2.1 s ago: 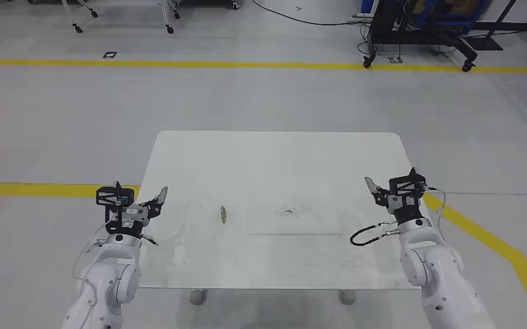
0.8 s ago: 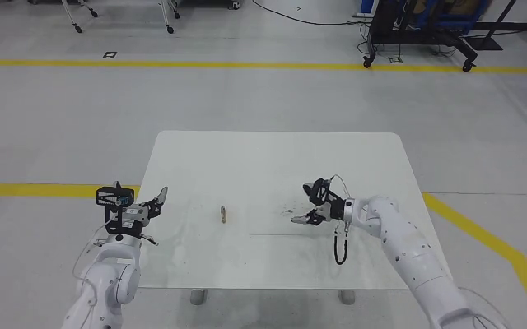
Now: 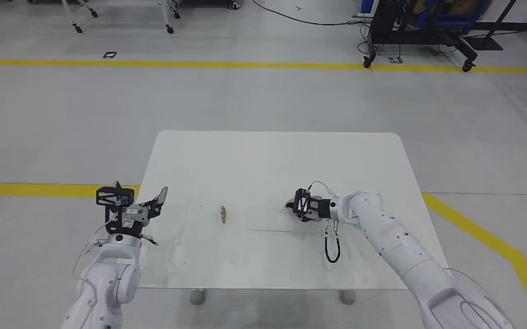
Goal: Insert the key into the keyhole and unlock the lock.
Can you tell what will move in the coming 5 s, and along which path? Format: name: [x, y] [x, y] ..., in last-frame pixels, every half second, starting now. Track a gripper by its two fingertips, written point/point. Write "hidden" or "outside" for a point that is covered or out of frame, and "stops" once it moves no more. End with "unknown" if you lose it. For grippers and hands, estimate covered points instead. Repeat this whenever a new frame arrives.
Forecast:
small silver key: [287, 209] [289, 202] [291, 192] [291, 192] [291, 192] [282, 193] [271, 195] [266, 199] [265, 202] stops
robot's left gripper: [121, 183]/[174, 189] [121, 183]/[173, 189] [121, 183]/[173, 189] [151, 176]/[196, 185] [223, 178]/[237, 182] [239, 192]/[230, 201] [252, 193]/[243, 207] [257, 199]/[254, 207] [262, 205]/[259, 213] [265, 209]/[264, 211] [259, 204]/[259, 204]
robot's right gripper: [286, 209]/[286, 208] [287, 202]/[287, 202] [291, 189]/[291, 189] [291, 189]/[291, 189] [291, 189]/[291, 189] [274, 191]/[274, 191] [272, 190]/[272, 189] [266, 195]/[266, 195] [267, 196]/[267, 196] [264, 200]/[264, 200] [263, 202]/[263, 202]

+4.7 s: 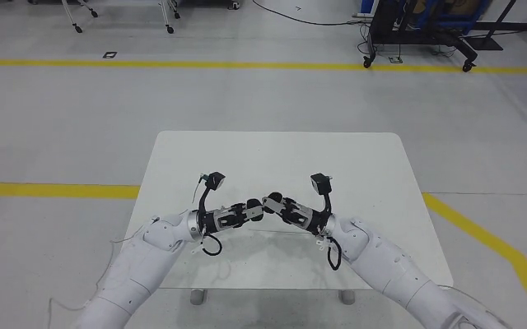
small silver key: [263, 204] [261, 203] [259, 202] [260, 203] [261, 206] [261, 211] [262, 216] [262, 216] [274, 208] [281, 203] [281, 203]
robot's left gripper: [265, 210]/[265, 210] [256, 202]/[256, 203] [255, 200]/[251, 209] [260, 204]/[258, 209] [256, 200]/[256, 200] [259, 201]/[258, 201] [262, 217]/[262, 218] [262, 216]/[262, 217] [255, 202]/[258, 220] [252, 195]/[261, 224] [210, 205]/[242, 238]
robot's right gripper: [264, 201]/[264, 200] [262, 203]/[262, 203] [260, 204]/[260, 204] [261, 204]/[261, 203] [261, 206]/[261, 204] [266, 222]/[264, 199] [264, 222]/[268, 205] [263, 215]/[263, 215] [270, 210]/[270, 210] [283, 203]/[283, 203] [283, 203]/[283, 203]

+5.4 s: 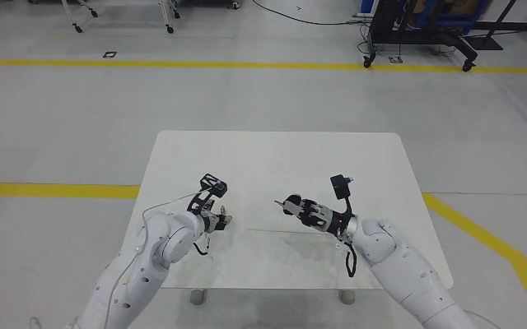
small silver key: [281, 203] [281, 203] [281, 203] [282, 202] [286, 199] [299, 188] [299, 184] [292, 180] [294, 178] [302, 177] [323, 180]
brass padlock: [223, 215] [223, 214] [225, 213] [231, 212] [237, 207] [257, 196] [268, 192] [273, 200] [275, 199] [272, 188] [277, 187]
robot's left gripper: [212, 206]/[236, 221] [221, 210]/[233, 217] [224, 210]/[228, 213] [229, 211]/[230, 211] [233, 205]/[233, 205] [260, 189]/[260, 190] [268, 188]/[269, 189] [274, 199]/[274, 200] [278, 193]/[279, 193] [278, 180]/[278, 180] [284, 182]/[284, 182]
robot's right gripper: [283, 203]/[283, 203] [283, 203]/[283, 203] [283, 203]/[283, 203] [283, 203]/[283, 203] [283, 203]/[283, 203] [307, 186]/[307, 186] [300, 192]/[300, 192] [299, 177]/[299, 177] [282, 192]/[282, 192] [305, 177]/[305, 177] [325, 181]/[325, 180]

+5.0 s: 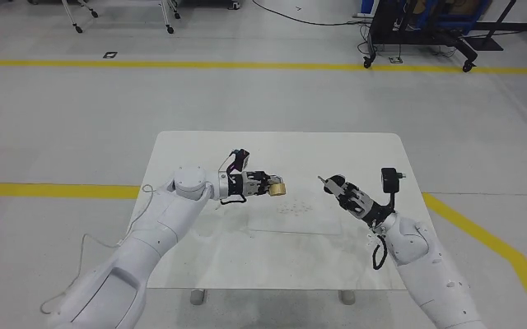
small silver key: [323, 180] [325, 178] [315, 192] [315, 191] [302, 194] [298, 198] [293, 200] [292, 199] [293, 196] [295, 192] [291, 190]
brass padlock: [277, 187] [279, 187] [282, 191] [282, 189] [285, 193] [286, 191] [286, 192] [286, 191] [284, 185] [282, 174] [283, 172]
robot's left gripper: [284, 182]/[284, 182] [285, 182]/[285, 181] [289, 188]/[289, 187] [289, 185]/[289, 185] [291, 190]/[291, 189] [292, 187]/[292, 186] [292, 187]/[292, 187] [293, 188]/[293, 188] [287, 173]/[287, 173] [289, 166]/[289, 166] [288, 167]/[288, 166]
robot's right gripper: [325, 181]/[325, 180] [328, 178]/[328, 178] [315, 193]/[315, 193] [315, 193]/[315, 193] [302, 197]/[302, 197] [297, 199]/[297, 199] [292, 201]/[292, 200] [293, 199]/[293, 199] [294, 194]/[294, 193] stops

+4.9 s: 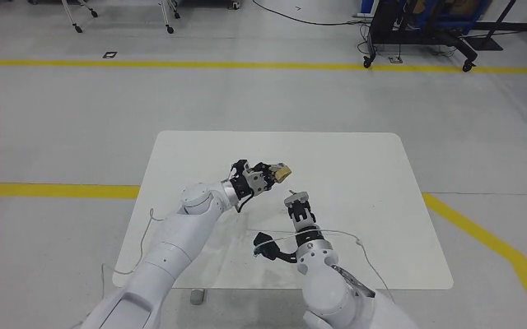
brass padlock: [281, 172] [284, 172] [286, 173] [289, 176] [291, 177] [293, 179] [293, 180] [291, 178] [283, 172] [286, 174] [289, 177]
robot's left gripper: [286, 165]/[286, 165] [288, 165]/[288, 164] [292, 166]/[292, 166] [294, 170]/[294, 170] [296, 172]/[296, 171] [296, 171]/[296, 171] [299, 174]/[299, 173] [299, 173]/[299, 173] [286, 163]/[286, 163] [293, 166]/[293, 166] [293, 168]/[293, 168]
robot's right gripper: [296, 194]/[295, 193] [288, 185]/[288, 185] [295, 189]/[295, 188] [301, 187]/[301, 187] [300, 187]/[300, 187] [305, 187]/[305, 187] [305, 186]/[305, 186] [297, 188]/[297, 187] [296, 189]/[296, 189] [296, 195]/[296, 195] [298, 195]/[298, 195]

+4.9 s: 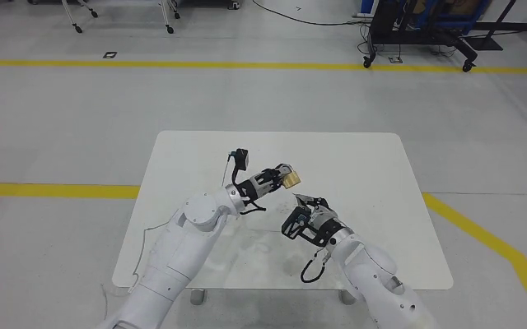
brass padlock: [289, 177] [290, 178] [292, 181] [294, 182] [295, 184] stops
robot's left gripper: [293, 168]/[293, 168] [294, 169]/[294, 169] [296, 172]/[296, 172] [296, 173]/[296, 173] [298, 175]/[298, 175] [298, 177]/[298, 177] [297, 178]/[298, 178] [296, 176]/[296, 176] [295, 177]/[295, 177] stops

